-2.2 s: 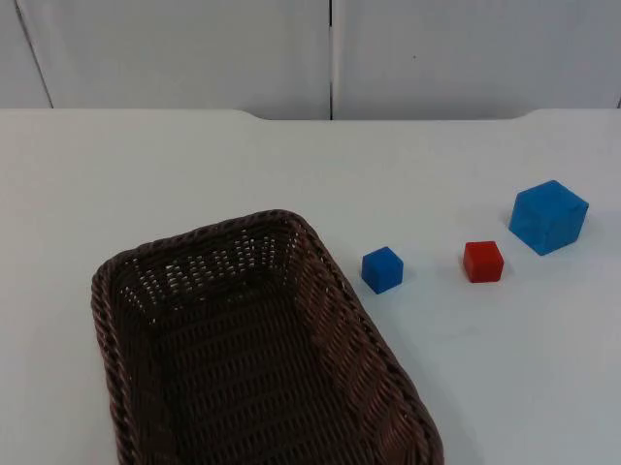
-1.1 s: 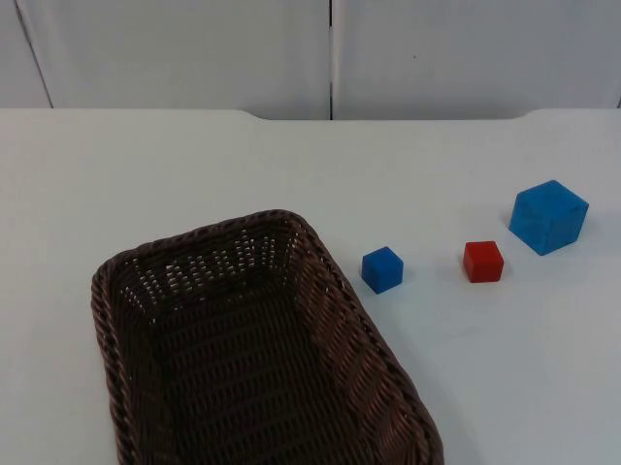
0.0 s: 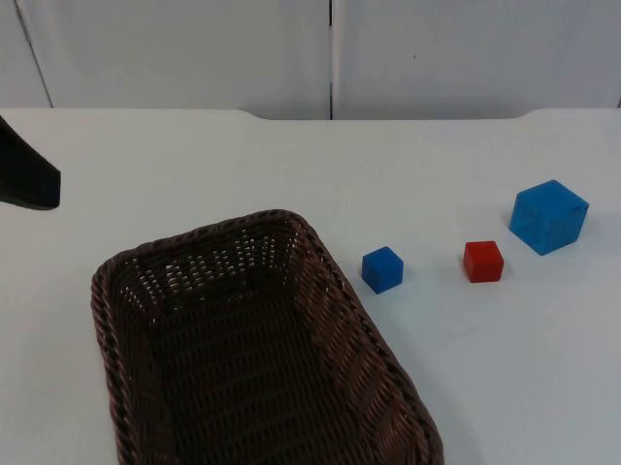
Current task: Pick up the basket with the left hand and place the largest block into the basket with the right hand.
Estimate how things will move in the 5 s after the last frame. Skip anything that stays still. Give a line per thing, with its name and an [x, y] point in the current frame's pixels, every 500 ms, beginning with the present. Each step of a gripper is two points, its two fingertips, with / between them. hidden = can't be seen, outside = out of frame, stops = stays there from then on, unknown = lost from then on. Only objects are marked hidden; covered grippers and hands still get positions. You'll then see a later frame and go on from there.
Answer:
dark brown wicker basket: [264, 358] [264, 358] [264, 358] [264, 358] [264, 358] [264, 358] [253, 360] [233, 364] [229, 349] [235, 310] [238, 287]
robot's left gripper: outside/[31, 195] outside/[78, 258] [22, 337]/[125, 302] [56, 394]/[158, 352] [75, 406]/[176, 363] [56, 436]/[160, 394] [61, 439]/[153, 403] [103, 422]/[121, 414] [125, 399]/[138, 391] [161, 304]/[175, 299] [151, 222]/[165, 219]

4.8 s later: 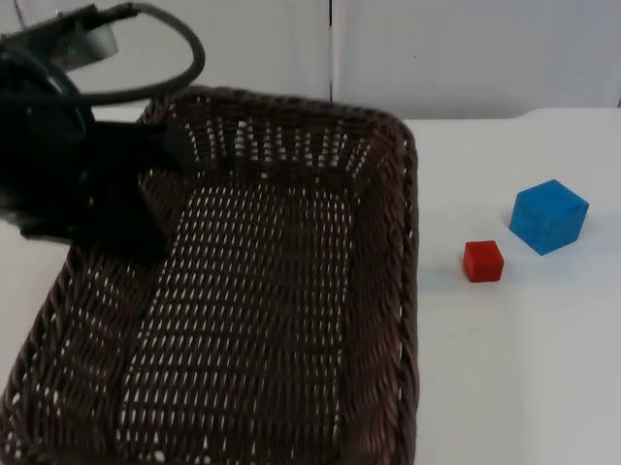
dark brown wicker basket: [238, 286] [238, 288] [245, 287] [252, 286] stops
large blue cube: [548, 217] [548, 217] [548, 217] [548, 217] [548, 217] [548, 217] [548, 217] [548, 217] [548, 217] [563, 181] [587, 120]
robot's left gripper: [144, 259]/[159, 256] [141, 228]/[154, 223] [172, 271]/[185, 266] [175, 265]/[187, 260] stops
robot's right gripper: outside outside outside outside outside outside outside [574, 166]/outside [524, 221]/[584, 196] [525, 234]/[565, 217] [542, 189]/[575, 176]

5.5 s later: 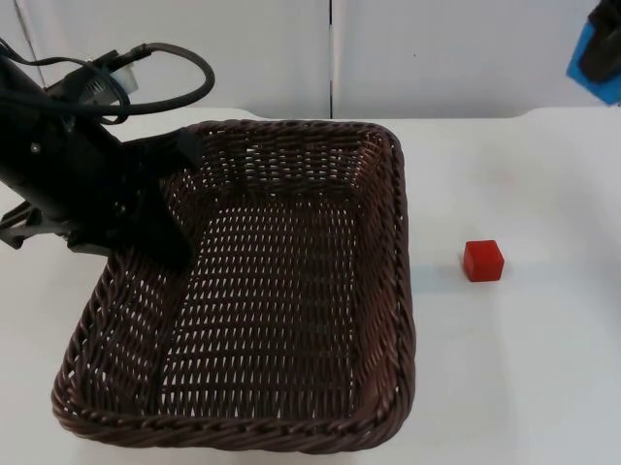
dark brown wicker basket: [253, 287] [253, 287] [253, 287] [253, 287] [253, 287] [253, 287] [253, 288] [252, 289] [251, 290] [251, 290] [238, 283]
large blue cube: [611, 60] [575, 69] [540, 78] [372, 139] [337, 127] [319, 191] [315, 218] [314, 236] [313, 243] [312, 243] [305, 240]
robot's right gripper: [597, 71]/outside [604, 74]/outside [494, 105]/[528, 88] [346, 158]/[378, 128] [317, 148]/[343, 110] [300, 212]/[326, 176] [294, 231]/[321, 194] [288, 218]/[320, 176] [315, 95]/[354, 55] [367, 63]/[412, 24] [381, 77]/[426, 38]

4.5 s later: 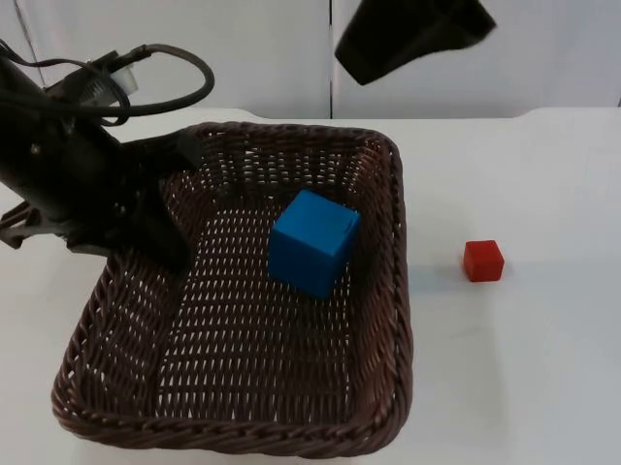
dark brown wicker basket: [251, 290] [238, 283] [233, 284] [211, 288] [194, 291] stops
large blue cube: [312, 243] [305, 240] [303, 254] [277, 259] [256, 264] stops
robot's left gripper: [175, 266]/[186, 262] [168, 256]/[179, 253] [164, 265]/[175, 261] [135, 284]/[145, 281] [127, 284]/[150, 277] [101, 224]/[163, 205] [58, 152]/[128, 135] outside/[70, 75] outside outside outside
robot's right gripper: [367, 63]/[412, 24] [381, 77]/[426, 38] [380, 75]/[426, 37] [375, 66]/[422, 29] [374, 63]/[421, 26] [367, 47]/[415, 11] [358, 21]/outside [452, 19]/outside [584, 15]/outside outside outside

